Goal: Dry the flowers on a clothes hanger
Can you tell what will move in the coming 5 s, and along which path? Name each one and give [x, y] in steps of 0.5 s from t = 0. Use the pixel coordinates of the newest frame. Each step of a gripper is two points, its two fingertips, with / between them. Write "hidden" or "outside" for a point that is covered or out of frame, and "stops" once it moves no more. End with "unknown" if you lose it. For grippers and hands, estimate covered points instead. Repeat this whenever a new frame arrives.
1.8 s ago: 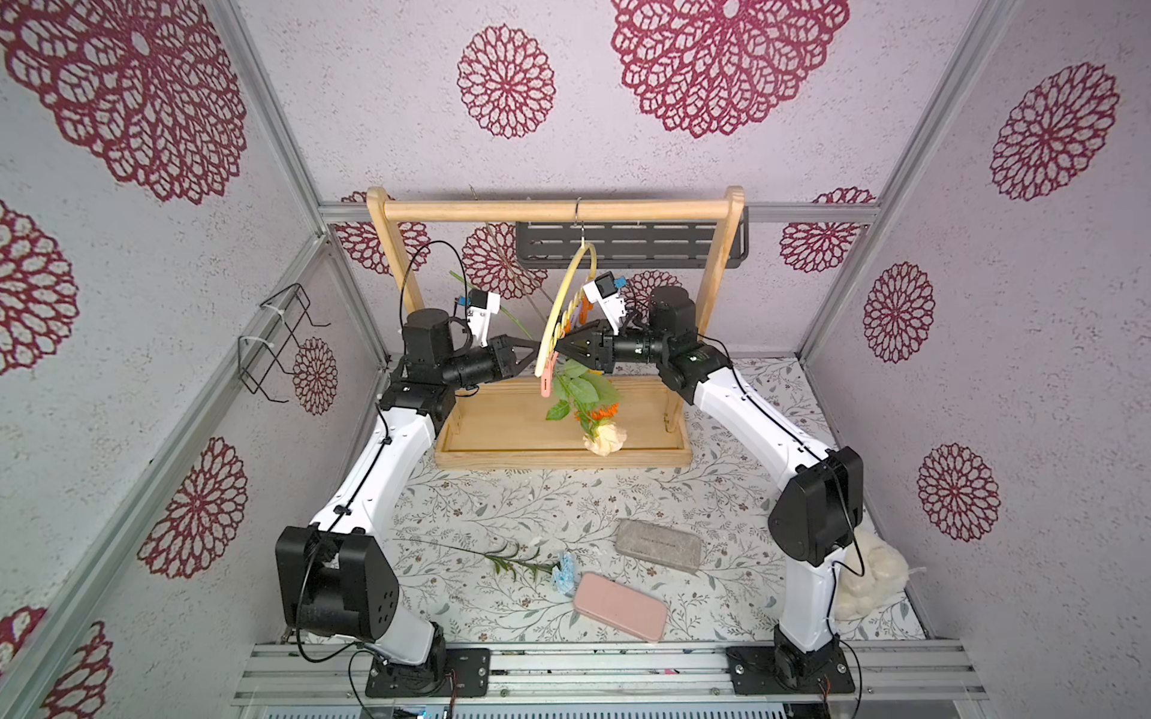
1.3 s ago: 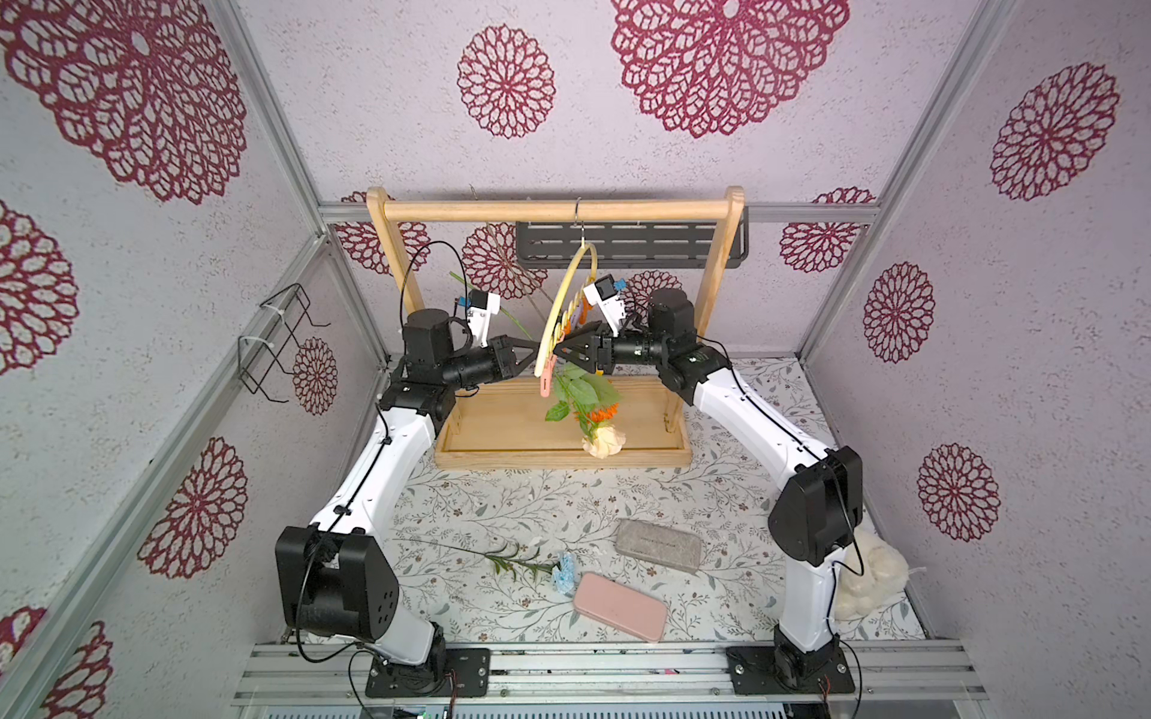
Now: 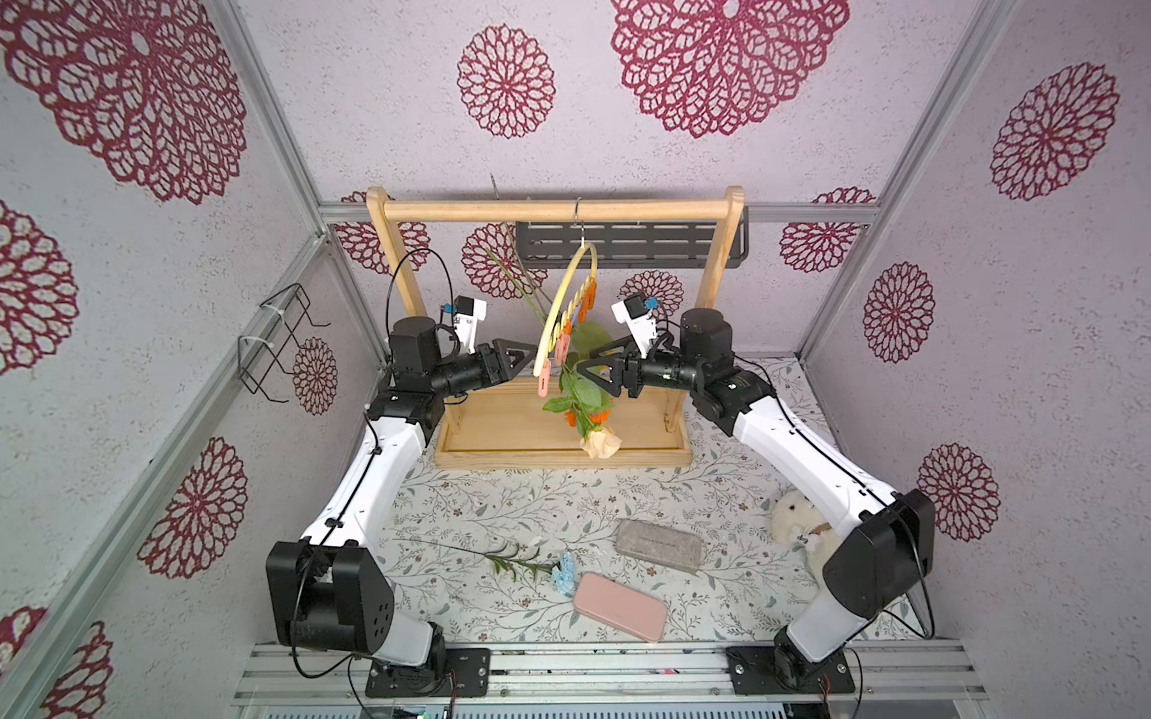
blue carnation: [523, 564] [523, 564] [523, 564] [523, 564] [523, 564] [523, 564] [523, 564] [521, 556] [514, 514] [520, 475] [527, 437]
robot's left gripper: [522, 355]/[535, 350] [498, 385]/[521, 375] [432, 488]/[463, 451] [465, 587]/[480, 555] [468, 579]/[479, 551] [466, 565]/[467, 565] [460, 556]/[465, 535] [473, 553]/[473, 552] [460, 478]/[460, 478] [490, 421]/[491, 421] [511, 407]/[512, 407]
robot's right gripper: [578, 367]/[590, 354] [623, 426]/[638, 399] [613, 525]/[616, 483] [600, 544]/[599, 501] [595, 538]/[596, 495] [592, 540]/[591, 497] [590, 542]/[590, 499] [590, 544]/[590, 501] [578, 538]/[578, 493] [539, 489]/[550, 454] [538, 481]/[548, 447]

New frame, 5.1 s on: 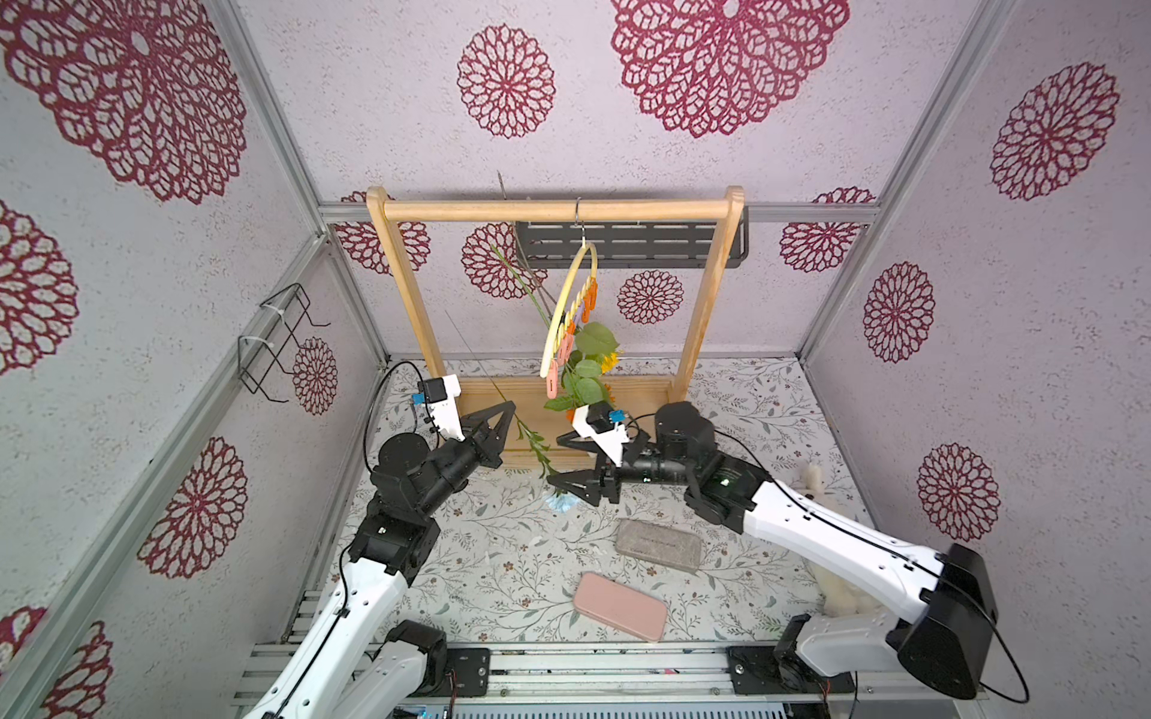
blue carnation: [527, 435] [542, 411] [557, 405] [559, 404] [559, 412] [559, 417] [560, 416] stops
robot's left gripper: [512, 405]/[512, 405] [528, 378]/[528, 378] [534, 368]/[535, 368] [536, 369]/[537, 369] [538, 377]/[538, 377] [536, 382]/[536, 382] [537, 383]/[538, 383] [539, 380]/[539, 380] [533, 378]/[533, 378] stops
robot's right gripper: [548, 478]/[557, 442] [574, 404]/[587, 377] [555, 379]/[566, 359] [550, 376]/[560, 358] [546, 377]/[553, 363] [543, 375]/[549, 359] [542, 377]/[546, 367] stops

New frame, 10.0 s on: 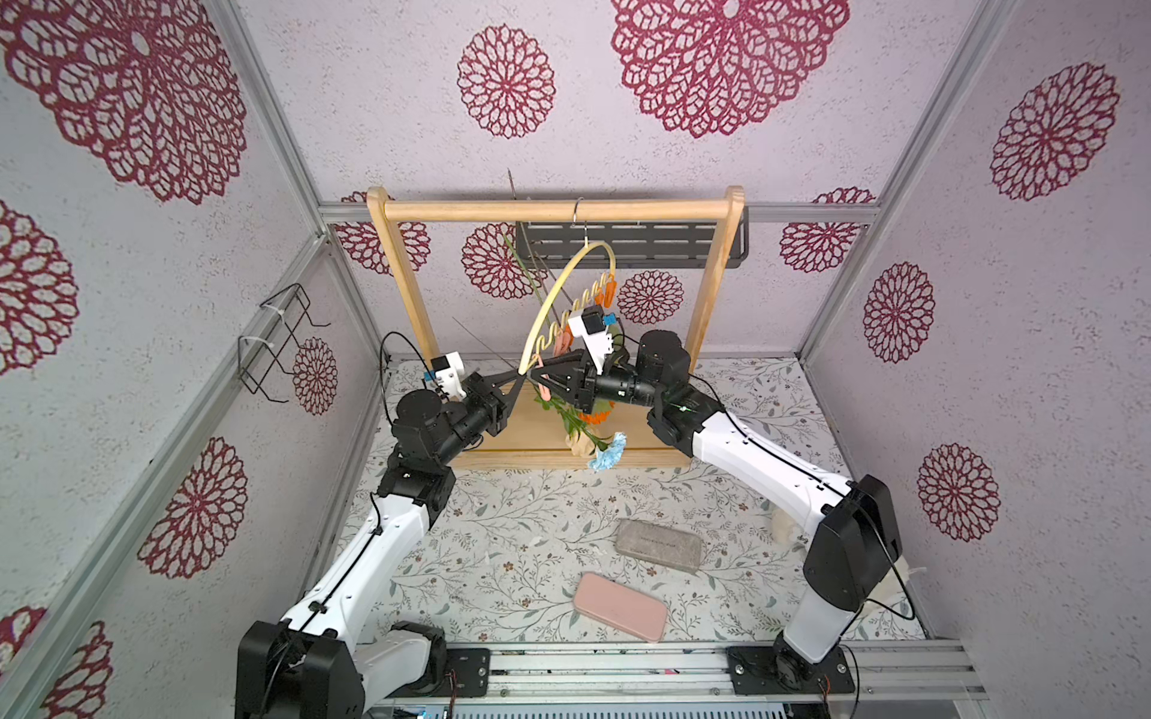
blue carnation: [559, 408] [561, 408] [561, 408] [565, 403] [567, 401] [560, 406] [548, 404] [540, 400] [541, 398] [540, 398] [534, 392]
robot's left gripper: [524, 373]/[524, 373] [526, 375]/[526, 375] [526, 374]/[525, 374] [525, 370]/[525, 370] [524, 371]/[524, 370] [523, 374]/[523, 372] [517, 376]/[517, 358] [477, 394]/[489, 361] [384, 476]/[407, 436] [389, 467]/[435, 444] [407, 461]/[453, 454]
robot's right gripper: [533, 372]/[536, 366] [537, 370]/[540, 364] [535, 368]/[538, 363] [536, 367]/[539, 361] [534, 369]/[540, 359] [533, 372]/[544, 355] [543, 379]/[555, 358] [575, 393]/[593, 364] [669, 416]/[719, 395] [742, 445]/[794, 452] [738, 469]/[786, 473]

